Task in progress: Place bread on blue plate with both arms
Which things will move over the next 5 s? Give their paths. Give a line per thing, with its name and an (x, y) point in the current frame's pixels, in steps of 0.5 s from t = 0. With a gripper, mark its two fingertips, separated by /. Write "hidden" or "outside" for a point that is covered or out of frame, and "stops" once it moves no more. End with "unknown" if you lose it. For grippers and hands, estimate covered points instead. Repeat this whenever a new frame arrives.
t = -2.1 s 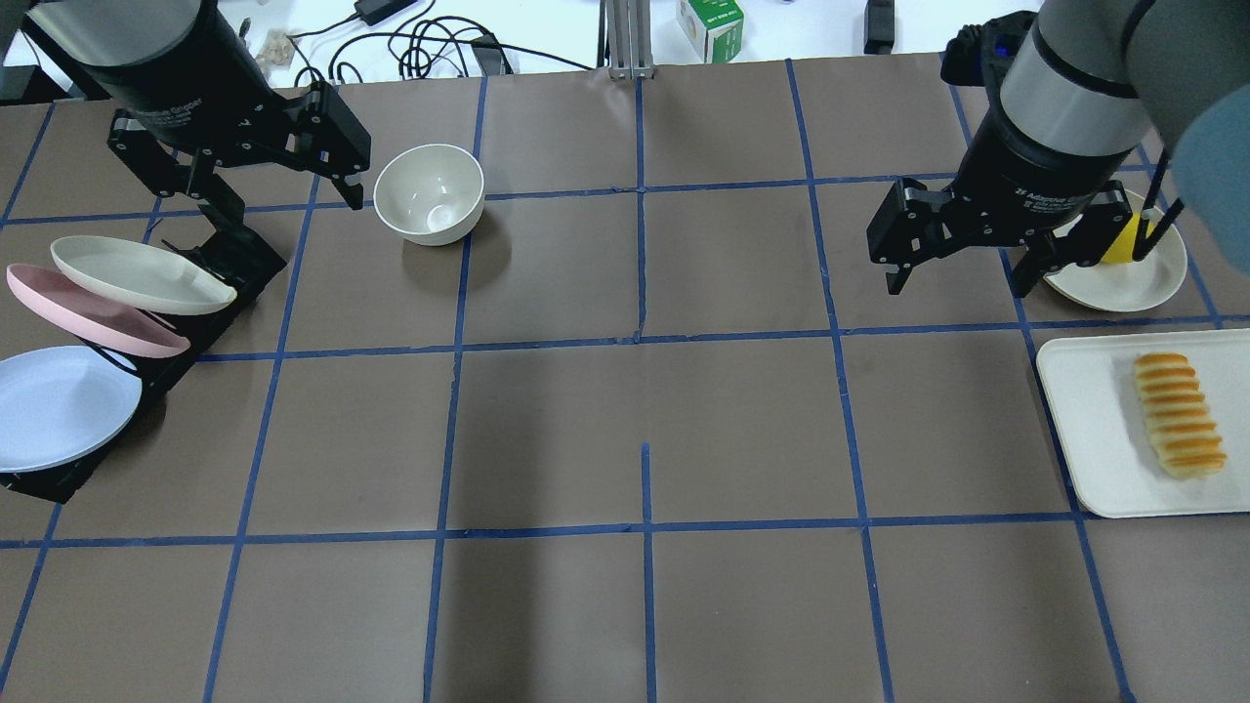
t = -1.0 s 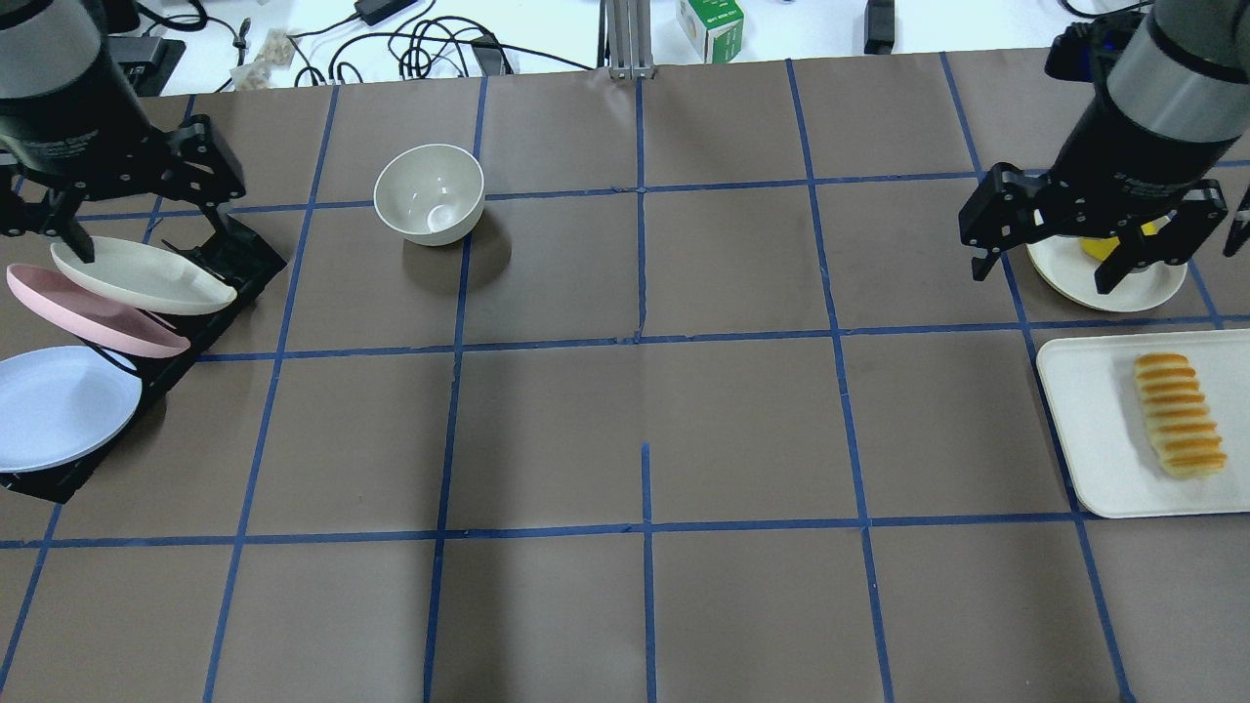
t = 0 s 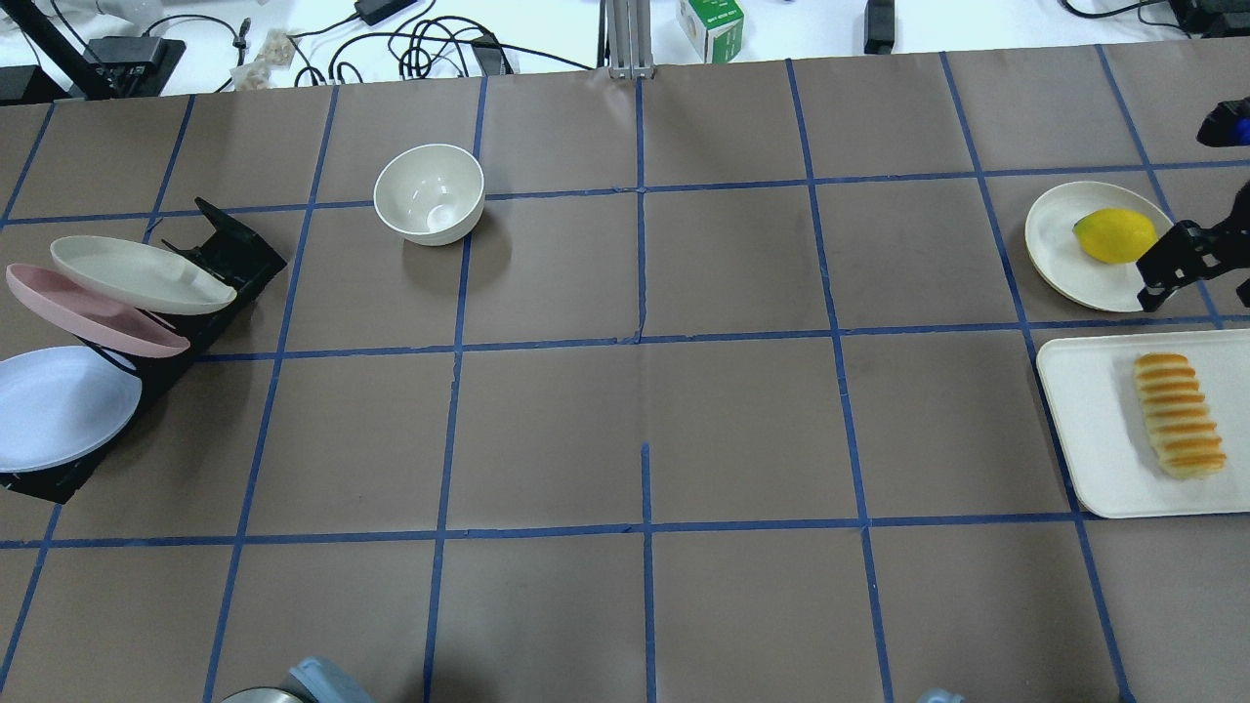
ridged bread loaf: (1178, 414) (1178, 414) (1178, 414) (1178, 414) (1178, 414) (1178, 414) (1179, 423) (1188, 400) (1171, 349) (1091, 326) (1019, 323)
robot's right gripper: (1148, 304)/(1240, 300) (1183, 312)/outside (1156, 335)/(1231, 331) (1146, 363)/(1220, 361) (1141, 381)/(1217, 382) (1133, 389)/(1206, 392) (1149, 400)/(1180, 401) (1175, 385)/(1189, 387) (1156, 320)/(1167, 321) (1076, 294)/(1086, 295) (1003, 291)/(1013, 292)

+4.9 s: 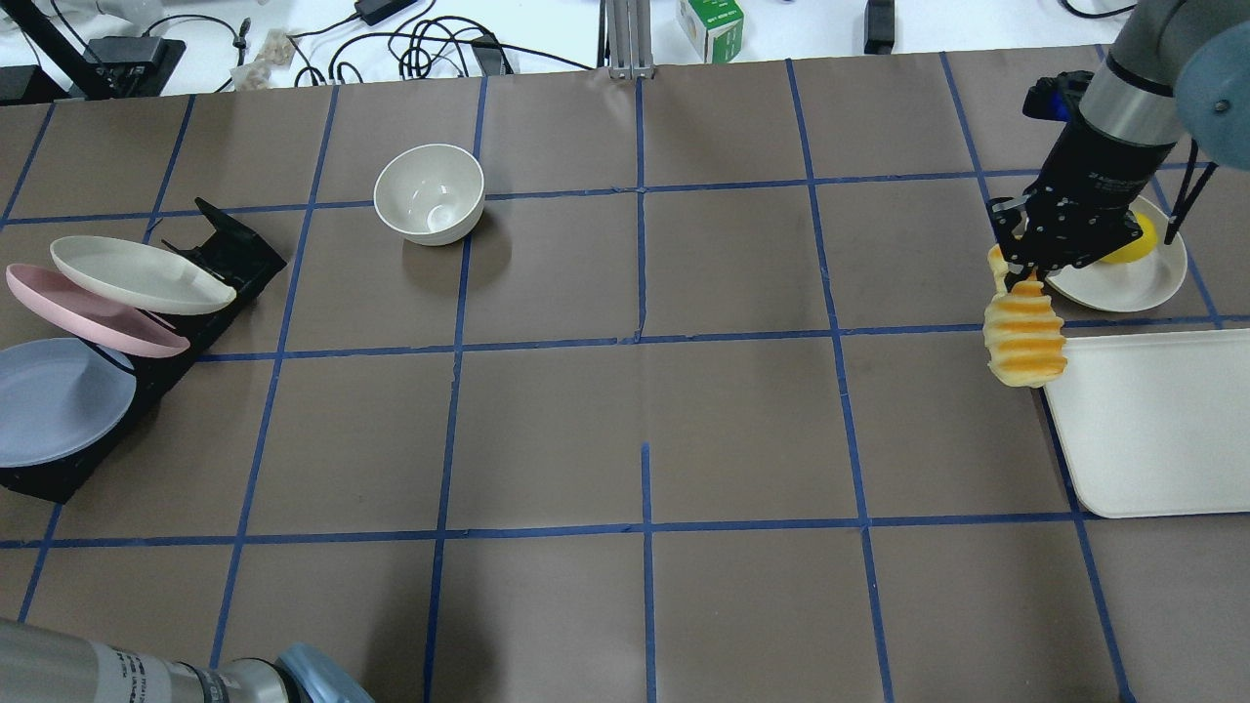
ridged bread loaf: (1023, 322) (1008, 325) (1006, 328) (1006, 328) (1006, 328) (980, 328) (931, 326) (902, 325) (861, 330) (809, 338) (747, 347)
blue plate: (45, 402) (45, 402) (44, 402) (26, 399) (9, 397) (22, 408) (153, 377) (410, 329) (564, 327) (640, 336) (644, 342)
robot's left gripper: outside outside outside outside outside outside (38, 418)/(38, 418) (328, 344)/(328, 344) (520, 338)/(520, 338) (572, 364)/(572, 364) (516, 326)/(569, 307)
robot's right gripper: (1014, 290)/(1024, 291) (994, 293)/(1005, 294) (993, 296)/(1003, 297) (992, 296)/(1003, 298) (992, 297)/(1003, 298) (976, 295)/(986, 297) (921, 292)/(931, 294) (896, 287)/(906, 289) (857, 291)/(867, 292) (790, 299)/(800, 301) (709, 305)/(718, 306)

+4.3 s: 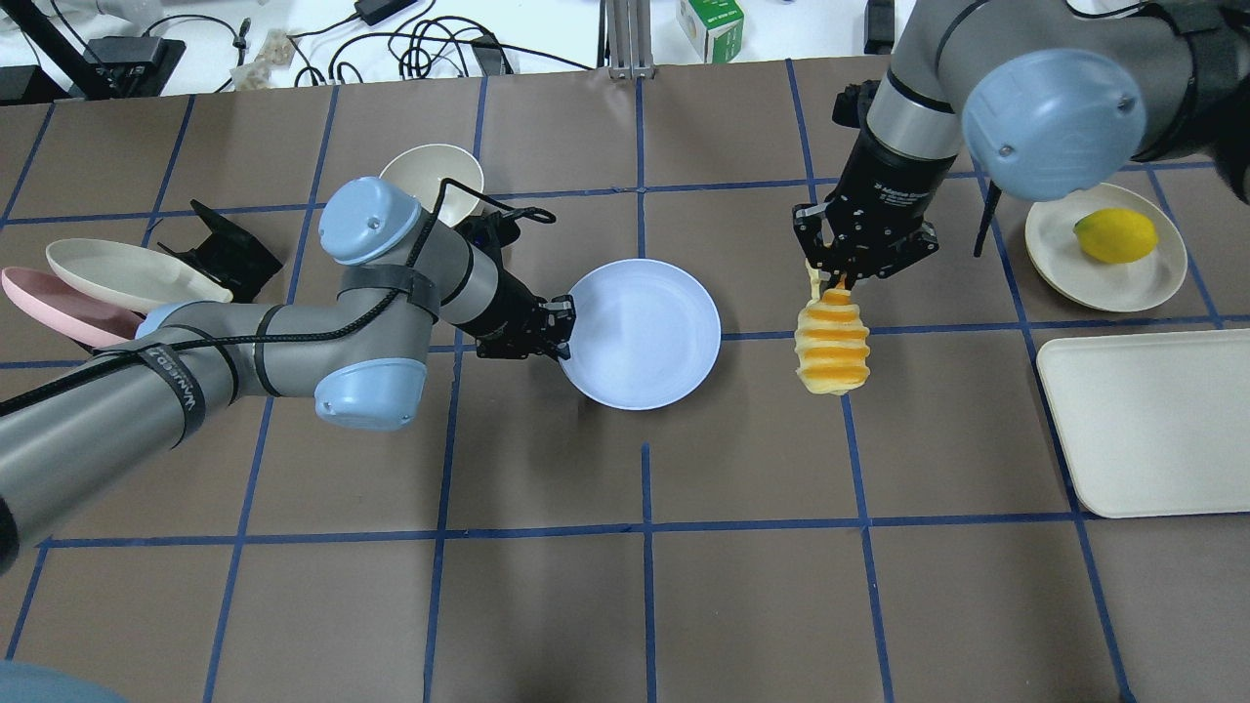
ridged bread loaf: (832, 334) (770, 344) (708, 353) (646, 363) (636, 367) (629, 360) stops
robot's left gripper: (567, 355)/(567, 355) (544, 358)/(581, 345) (456, 274)/(528, 252) (328, 227)/(418, 224) (250, 232)/(349, 227) (269, 220)/(368, 213) (284, 199)/(381, 192) stops
robot's right gripper: (822, 297)/(832, 298) (736, 303)/(745, 304) (673, 311)/(682, 312) (640, 326)/(648, 327) (628, 340)/(648, 342) (607, 335)/(675, 339) (637, 304)/(709, 310) (746, 249)/(830, 263) (809, 227)/(901, 247) (835, 220)/(930, 240) (869, 221)/(972, 236)

